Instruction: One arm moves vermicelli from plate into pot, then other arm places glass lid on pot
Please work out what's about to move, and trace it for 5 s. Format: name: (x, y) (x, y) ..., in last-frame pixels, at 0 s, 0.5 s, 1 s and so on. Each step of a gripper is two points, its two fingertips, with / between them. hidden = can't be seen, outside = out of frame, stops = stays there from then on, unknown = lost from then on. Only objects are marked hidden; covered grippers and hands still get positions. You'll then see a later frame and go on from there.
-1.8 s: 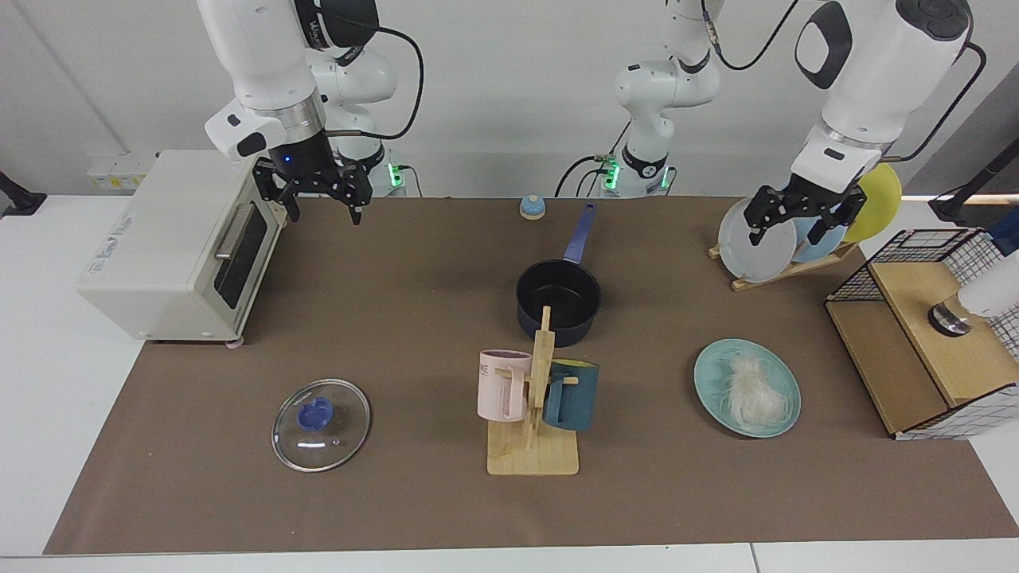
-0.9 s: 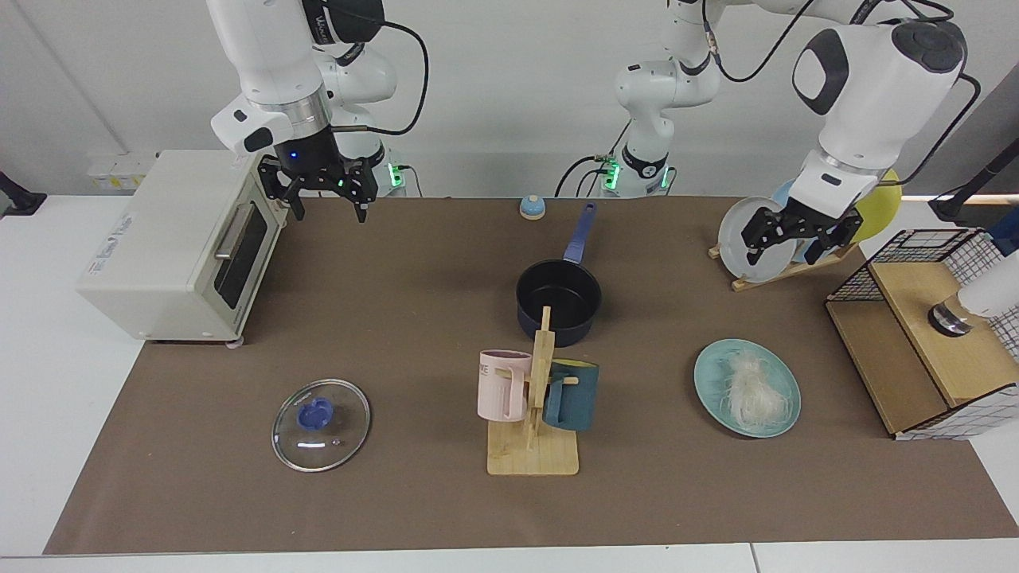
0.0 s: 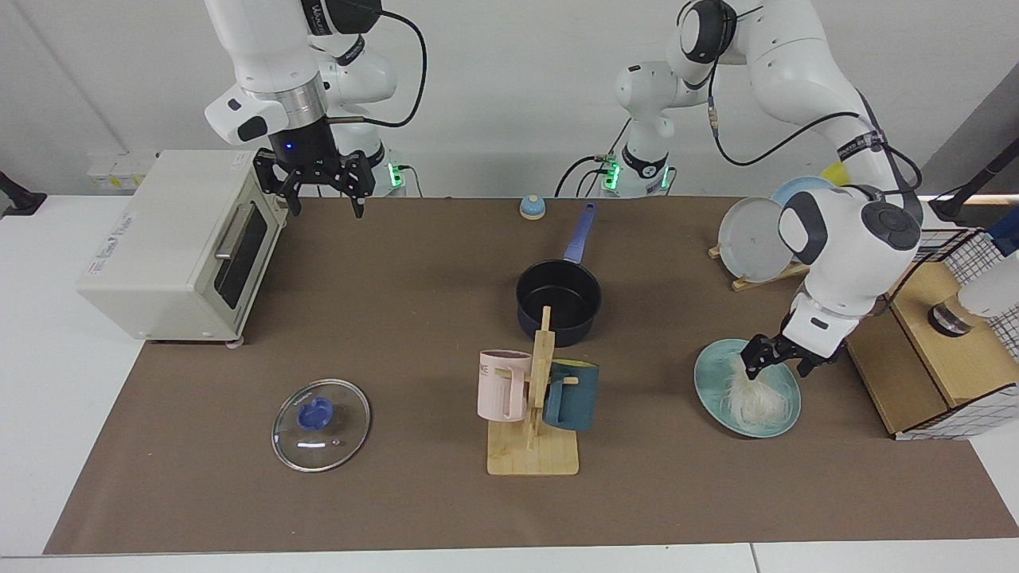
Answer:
white vermicelli bundle: (755, 393) (757, 396) (760, 400) (769, 396) (762, 362) (691, 313) (601, 297) (568, 297) (565, 301) stops
robot's left gripper: (751, 376)/(798, 374) (733, 395)/(776, 391) (726, 394)/(759, 390) (740, 396)/(760, 394) (747, 347)/(768, 345) (668, 305)/(688, 301) (571, 288)/(590, 283) (545, 296)/(562, 292) (544, 304)/(562, 300) (561, 295)/(602, 287) (647, 293)/(693, 290)
robot's right gripper: (300, 212)/(358, 214) (297, 208)/(355, 210) (294, 207)/(352, 209) (273, 208)/(331, 213) (229, 207)/(284, 217) (212, 196)/(265, 208) (214, 196)/(267, 208) (218, 195)/(272, 206) (209, 206)/(263, 217) (224, 333)/(277, 342) (272, 415)/(322, 420)

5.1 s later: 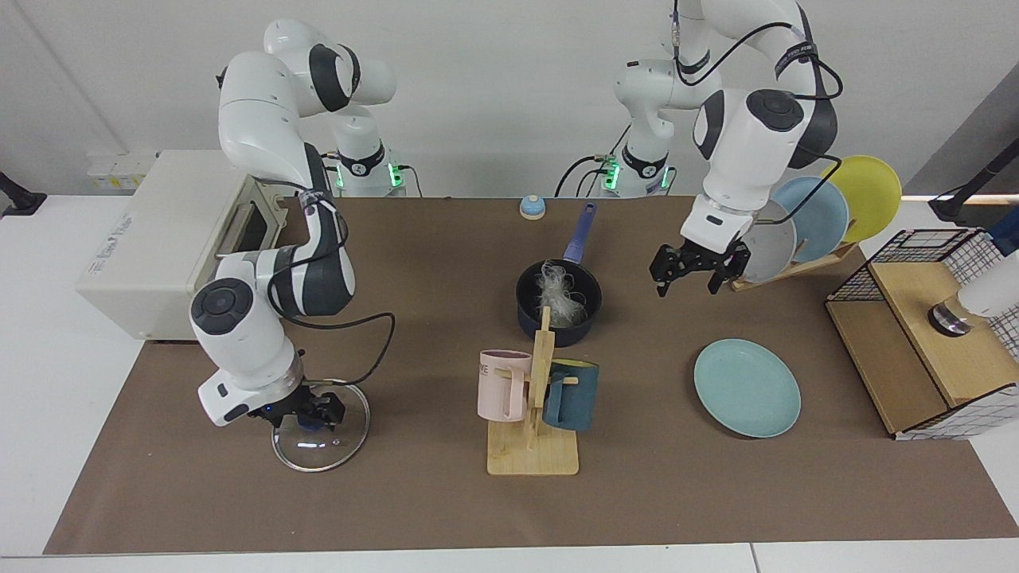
glass lid with blue knob: (322, 425) (322, 425) (322, 425) (322, 425) (336, 408) (402, 334) (492, 275) (549, 278) (558, 291) stops
robot's left gripper: (662, 293)/(709, 291) (677, 283)/(724, 281) (740, 256)/(792, 258) (760, 227)/(813, 229) (739, 225)/(793, 229) stops
robot's right gripper: (281, 423)/(331, 427) (288, 430)/(336, 433) (291, 422)/(339, 424) (290, 415)/(338, 416) (301, 414)/(335, 416) (341, 339)/(378, 340) (486, 248)/(520, 251) (546, 270)/(578, 275) (544, 283)/(574, 289) (543, 279)/(573, 285) (536, 281)/(576, 287)

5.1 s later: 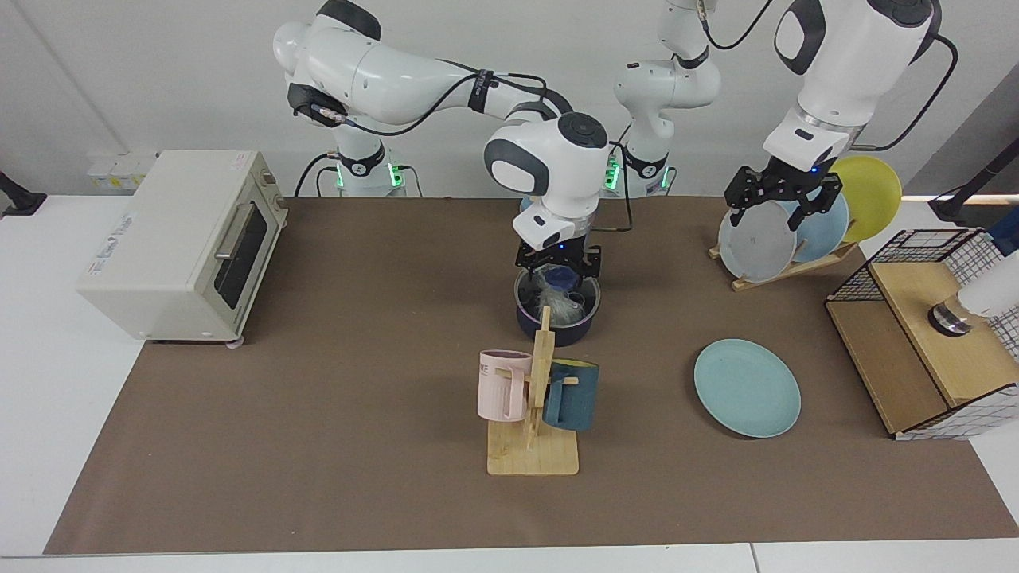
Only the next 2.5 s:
robot's right gripper: (532, 279)/(576, 286) (479, 253)/(529, 260) (391, 218)/(447, 228) (270, 219)/(330, 224) (265, 229)/(321, 235) (265, 214)/(321, 221)

